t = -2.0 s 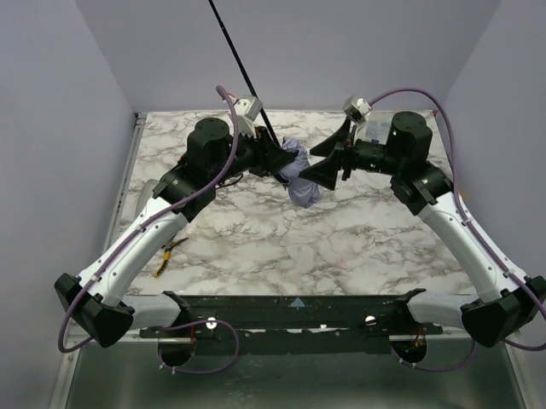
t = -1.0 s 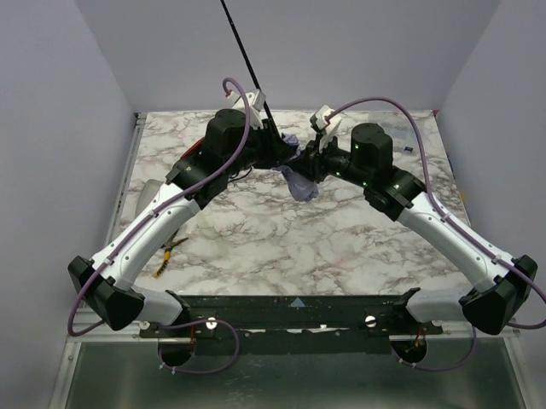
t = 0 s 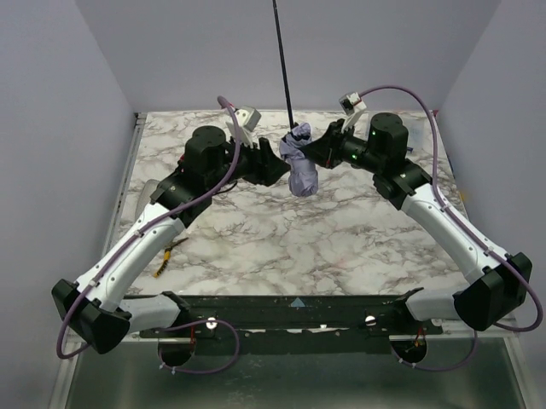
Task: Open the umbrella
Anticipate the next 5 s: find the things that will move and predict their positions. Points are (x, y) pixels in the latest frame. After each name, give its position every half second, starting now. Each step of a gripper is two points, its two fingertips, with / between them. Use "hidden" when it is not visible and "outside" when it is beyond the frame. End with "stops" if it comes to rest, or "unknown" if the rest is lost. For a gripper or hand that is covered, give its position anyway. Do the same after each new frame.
lavender and black umbrella: (298, 146) (298, 146) (296, 147) (291, 152) (292, 156) (292, 163) (284, 169) (276, 169) (261, 156) (275, 170) (263, 157)
robot's left gripper: (276, 160)/(289, 165) (289, 163)/(295, 165) (287, 165)/(287, 165) (271, 171)/(282, 174) (259, 148)/(271, 160) (268, 125)/(279, 130) (279, 119)/(279, 119) (278, 131)/(278, 131) (267, 120)/(268, 120) (299, 144)/(300, 145) (309, 152)/(309, 153)
robot's right gripper: (301, 149)/(302, 148) (300, 149)/(302, 148) (300, 150)/(302, 149) (298, 153)/(298, 152) (298, 158)/(299, 157) (301, 166)/(301, 164) (302, 170)/(302, 169) (304, 180)/(314, 162) (333, 147)/(357, 136) (344, 144)/(370, 135) (344, 147)/(370, 138)

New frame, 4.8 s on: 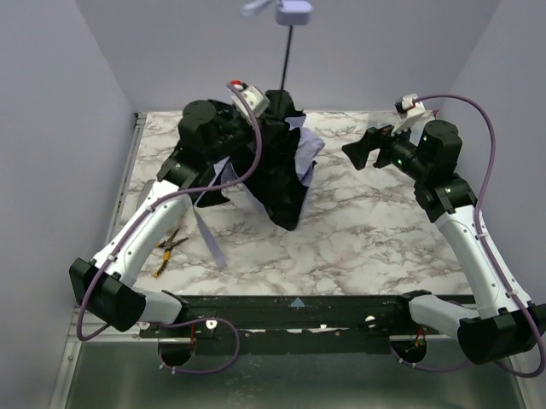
lavender and black umbrella: (264, 155) (261, 159) (259, 163) (300, 207) (300, 202) (304, 206) (304, 207) (307, 196) (310, 188) (311, 184) (302, 183)
robot's left gripper: (281, 121)/(282, 122) (273, 114)/(274, 114) (266, 112)/(267, 113) (297, 128)/(298, 129) (315, 152)/(316, 153) (322, 162)/(322, 163) (324, 168)/(325, 170) (304, 164)/(309, 186) (311, 162)/(314, 173) (315, 167)/(316, 172) (276, 171)/(283, 186)
robot's right gripper: (344, 146)/(370, 137) (345, 148)/(371, 139) (343, 152)/(368, 142) (336, 160)/(356, 147) (332, 155)/(343, 141) (318, 145)/(325, 128) (310, 141)/(312, 136) (311, 135)/(312, 134) (314, 130)/(315, 130) (316, 127)/(316, 126) (317, 126)/(317, 125)

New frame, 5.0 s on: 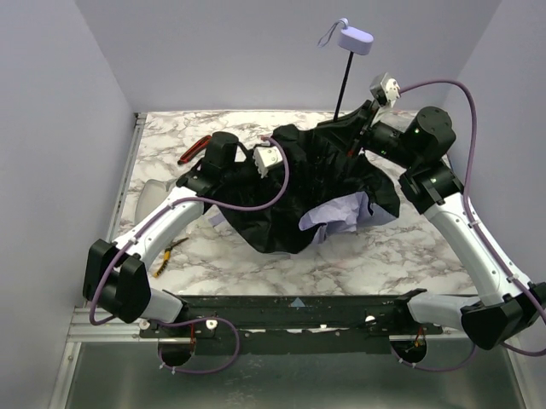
lavender and black umbrella: (302, 183) (299, 176) (304, 176) (302, 171) (302, 165) (300, 179) (296, 190) (306, 198) (308, 204) (305, 203) (301, 202)
robot's left gripper: (273, 172)/(280, 188) (252, 156)/(260, 171) (300, 162)/(304, 180) (333, 231)/(329, 245) (311, 225)/(305, 251) (322, 178)/(322, 182) (330, 183)/(330, 186) (339, 201)/(337, 221) (284, 158)/(289, 171) (304, 153)/(306, 154) (302, 162)/(307, 162)
robot's right gripper: (317, 126)/(317, 125) (321, 125)/(322, 125) (324, 121)/(324, 121) (322, 111)/(323, 111) (324, 105)/(324, 104) (317, 116)/(318, 115) (317, 116)/(318, 116) (313, 116)/(313, 116) (312, 129)/(312, 129) (308, 131)/(308, 130) (310, 123)/(311, 122)

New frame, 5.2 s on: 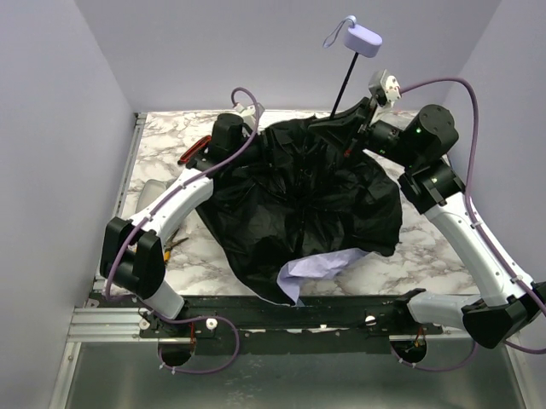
lavender and black umbrella: (299, 201) (299, 203) (300, 208) (300, 209) (304, 205) (311, 199) (305, 196) (299, 193) (298, 196) (302, 202) (303, 206)
robot's left gripper: (278, 159)/(291, 158) (272, 148)/(285, 151) (292, 148)/(297, 167) (313, 168)/(315, 174) (315, 165)/(316, 170) (317, 158)/(320, 168) (314, 159)/(318, 170) (311, 164)/(312, 167) (308, 168)/(309, 169) (309, 168)/(309, 169) (312, 170)/(313, 171)
robot's right gripper: (310, 125)/(310, 125) (309, 128)/(310, 127) (306, 129)/(306, 128) (306, 128)/(306, 128) (304, 122)/(305, 122) (309, 117)/(309, 116) (311, 105)/(311, 105) (311, 108)/(311, 108) (311, 124)/(323, 108) (309, 149)/(315, 141) (303, 154)/(307, 148)

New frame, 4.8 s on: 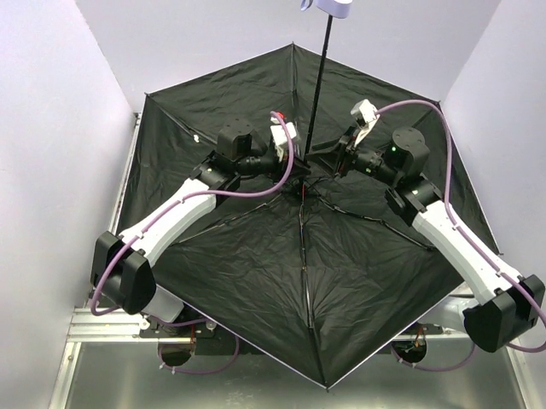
lavender and black umbrella: (304, 203) (303, 211) (306, 228) (305, 232) (304, 233) (304, 233) (305, 228) (306, 224) (308, 219) (304, 212) (294, 217)
robot's left gripper: (311, 169)/(311, 170) (312, 172)/(312, 174) (289, 156)/(295, 175) (311, 138)/(315, 146) (316, 147)/(316, 147) (315, 147)/(315, 147) (312, 147)/(312, 148) (308, 147)/(309, 148) (306, 146)/(306, 146) (302, 145)/(303, 146) (295, 163)/(295, 163)
robot's right gripper: (306, 154)/(311, 148) (302, 155)/(302, 155) (303, 167)/(303, 167) (299, 174)/(299, 174) (301, 184)/(302, 182) (300, 193)/(301, 191) (299, 192)/(300, 190) (297, 195)/(298, 190) (295, 197)/(296, 192) (291, 196)/(291, 191) (289, 207)/(289, 203)

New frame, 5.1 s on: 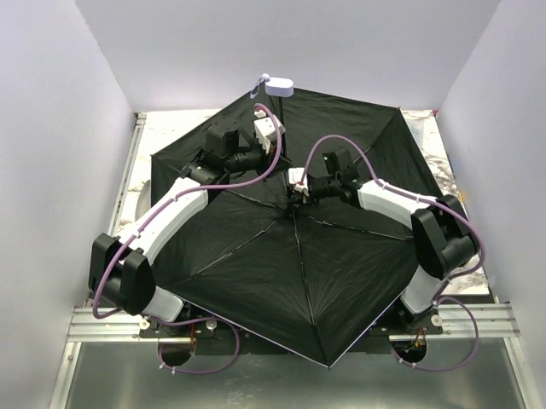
lavender and black umbrella: (293, 218) (294, 222) (304, 220) (318, 209) (313, 204) (306, 211) (299, 218) (294, 218) (290, 214) (283, 210) (275, 208)
robot's left gripper: (294, 162)/(294, 162) (295, 164)/(296, 165) (301, 155)/(302, 156) (304, 153)/(304, 154) (303, 154)/(304, 155) (304, 162)/(304, 163) (303, 162)/(303, 163) (303, 164)/(303, 165) (295, 161)/(295, 162) (285, 155)/(285, 156) (278, 150)/(278, 150)
robot's right gripper: (288, 206)/(288, 202) (291, 216)/(290, 208) (292, 216)/(292, 195) (291, 205)/(298, 184) (292, 200)/(301, 176) (298, 191)/(301, 183) (294, 194)/(295, 188) (293, 196)/(294, 193) (288, 195)/(289, 193) (281, 192)/(282, 190) (275, 191)/(275, 190)

